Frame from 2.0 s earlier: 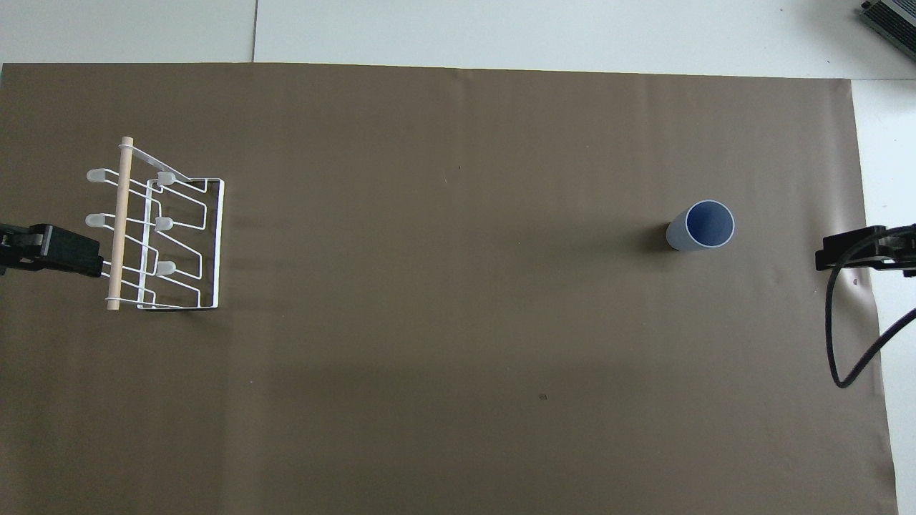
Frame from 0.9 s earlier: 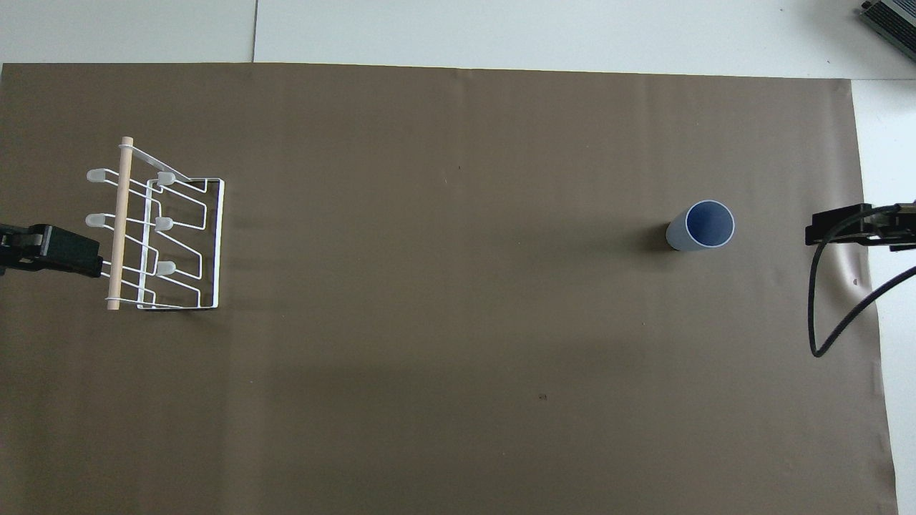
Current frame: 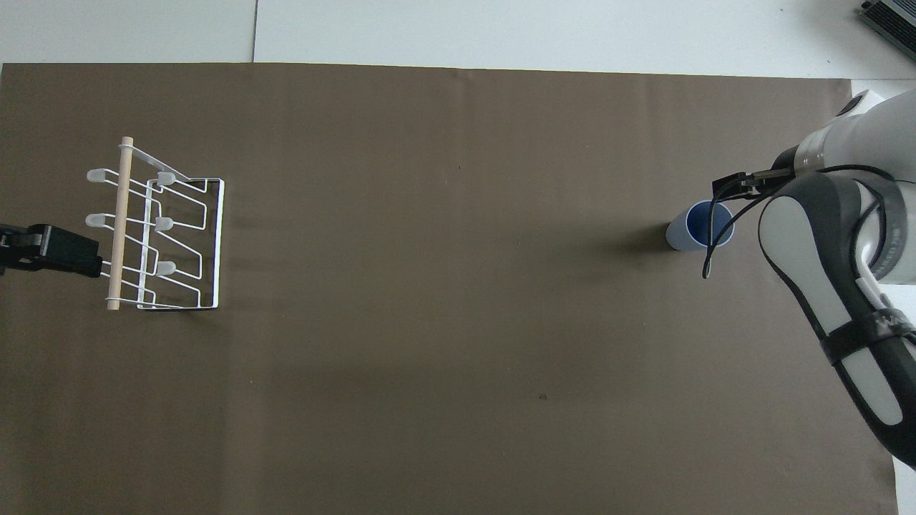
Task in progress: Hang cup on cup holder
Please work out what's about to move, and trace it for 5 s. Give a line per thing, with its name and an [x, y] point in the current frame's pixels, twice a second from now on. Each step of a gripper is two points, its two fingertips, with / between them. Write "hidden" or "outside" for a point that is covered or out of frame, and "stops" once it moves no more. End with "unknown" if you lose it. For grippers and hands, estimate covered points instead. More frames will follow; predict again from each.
blue cup: [701, 226] [701, 226] [700, 224] [696, 219] [686, 208] [636, 191] [574, 173] [533, 155] [502, 156] [456, 163] [424, 172]
robot's left gripper: [92, 265]/[2, 264] [91, 265]/[2, 264] [91, 265]/[2, 264] [91, 265]/[2, 264] [91, 265]/[2, 264] [91, 265]/[2, 264] [97, 270]/[7, 269] [143, 257]/[65, 279] [197, 183]/[153, 254] [257, 102]/[256, 203] [272, 88]/[295, 188]
robot's right gripper: [775, 191]/[718, 195] [754, 209]/[703, 214] [739, 213]/[705, 218] [718, 214]/[716, 215] [703, 194]/[700, 194] [661, 183]/[658, 183] [591, 181]/[590, 180] [559, 161]/[559, 159] [528, 174]/[528, 171] [461, 188]/[461, 186] [443, 198]/[443, 196]

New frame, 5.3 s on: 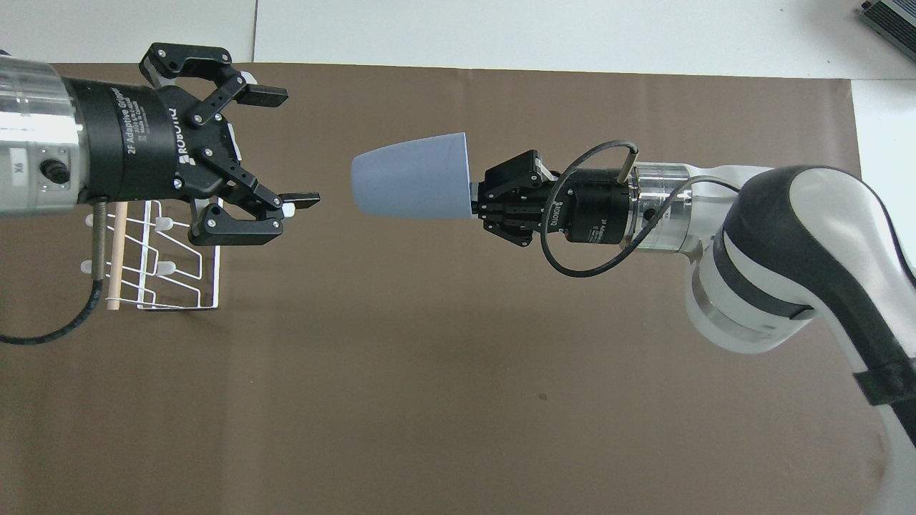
blue cup: [414, 177] [415, 179] [417, 180] [419, 179] [422, 181] [425, 182] [428, 185] [411, 185] [371, 187] [317, 192] [248, 176]
robot's left gripper: [280, 100]/[310, 193] [336, 133]/[364, 210] [372, 147]/[398, 222] [392, 150]/[417, 227] [397, 151]/[420, 226] [401, 152]/[419, 218] [405, 158]/[420, 223] [397, 155]/[409, 221] [345, 148]/[353, 212] [293, 152]/[283, 213] [228, 127]/[207, 182]
robot's right gripper: [441, 199]/[441, 197] [442, 202]/[442, 199] [445, 200]/[445, 198] [446, 201]/[446, 199] [447, 202]/[447, 200] [449, 203]/[449, 200] [454, 213]/[452, 186] [472, 217]/[467, 185] [540, 227]/[510, 200] [615, 211]/[565, 209] [692, 196]/[632, 205]

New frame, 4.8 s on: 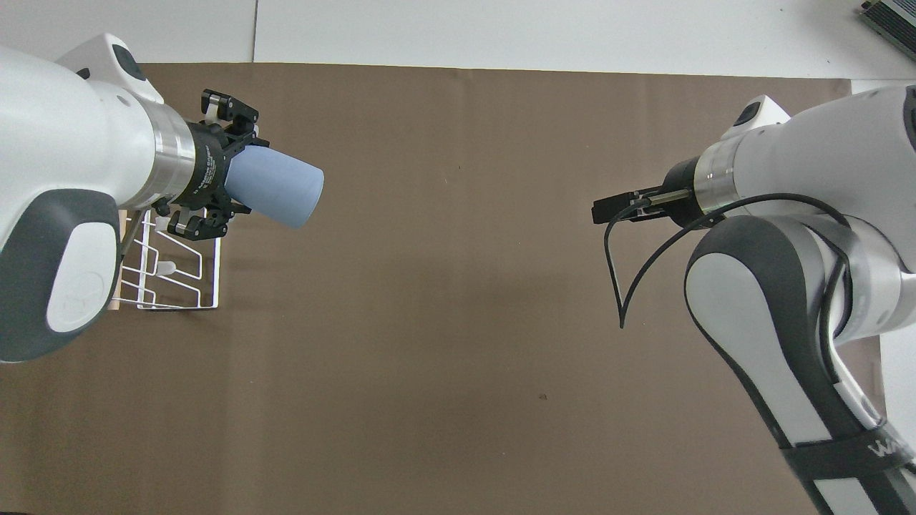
blue cup: [273, 185] [219, 166] [163, 150] [168, 166] [179, 183] [180, 192] stops
robot's left gripper: [255, 141]/[239, 200] [201, 123]/[175, 174] [146, 112]/[115, 154] [156, 127]/[120, 164] [171, 147]/[136, 181] [172, 157]/[138, 190] [170, 153]/[133, 189] [164, 138]/[118, 175] [163, 130]/[110, 170] [135, 131]/[63, 162] [126, 195]/[41, 201]
robot's right gripper: [654, 206]/[597, 213] [755, 187]/[689, 195] [856, 210]/[779, 214] outside/[847, 237] outside/[853, 247] outside/[850, 261] outside/[843, 262] outside/[851, 264] outside/[848, 254] outside/[844, 247] outside/[844, 247]

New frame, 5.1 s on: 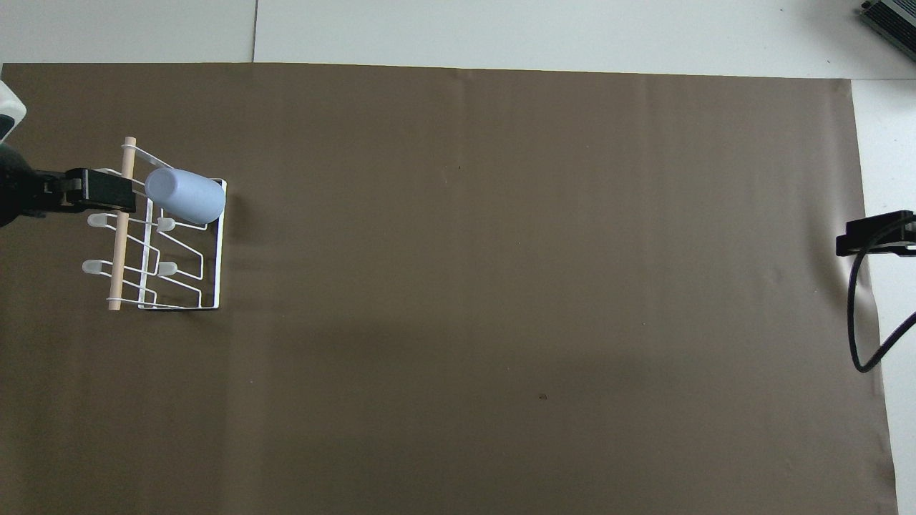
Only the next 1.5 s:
robot's left gripper: [126, 201]/[41, 206] [110, 242]/[26, 239] [107, 249]/[23, 242] [100, 250]/[16, 244]

